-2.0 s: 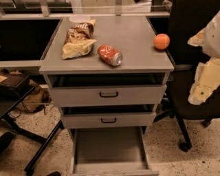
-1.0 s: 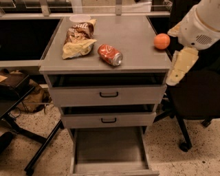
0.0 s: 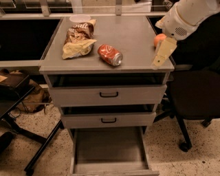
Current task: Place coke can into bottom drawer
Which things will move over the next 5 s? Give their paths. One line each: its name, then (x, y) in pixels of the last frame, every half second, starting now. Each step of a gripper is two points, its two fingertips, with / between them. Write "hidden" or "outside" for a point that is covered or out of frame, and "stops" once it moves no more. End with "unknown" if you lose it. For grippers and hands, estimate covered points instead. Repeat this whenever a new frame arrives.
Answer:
white gripper with yellow fingers: (154, 67)/(156, 25) (133, 63)/(140, 27) (128, 64)/(135, 29) (120, 66)/(129, 32) (112, 68)/(122, 34) (108, 66)/(117, 34) (104, 65)/(113, 34) (104, 66)/(114, 37) (104, 67)/(114, 41) (106, 64)/(112, 47) (108, 62)/(113, 48)

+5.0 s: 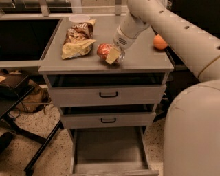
red coke can: (111, 54) (113, 59) (115, 65) (115, 68) (118, 71) (120, 78) (115, 88) (114, 92) (109, 105) (107, 109) (105, 119)
white gripper with yellow fingers: (108, 62)/(113, 48) (112, 69)/(116, 53) (114, 75)/(118, 59) (114, 78)/(118, 62) (117, 83)/(122, 64) (119, 90)/(123, 70) (114, 101)/(119, 80) (112, 105)/(117, 85) (107, 117)/(111, 98) (105, 121)/(109, 102) (104, 129)/(108, 112)

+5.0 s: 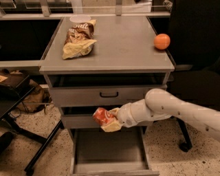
red coke can: (105, 119) (103, 130) (102, 133) (105, 136) (107, 140) (109, 145) (110, 153) stops
white gripper with yellow fingers: (104, 129)/(108, 112) (101, 140)/(106, 124) (100, 143)/(105, 128) (103, 146)/(107, 132) (105, 149)/(109, 136) (107, 153)/(111, 141) (108, 161)/(112, 151) stops

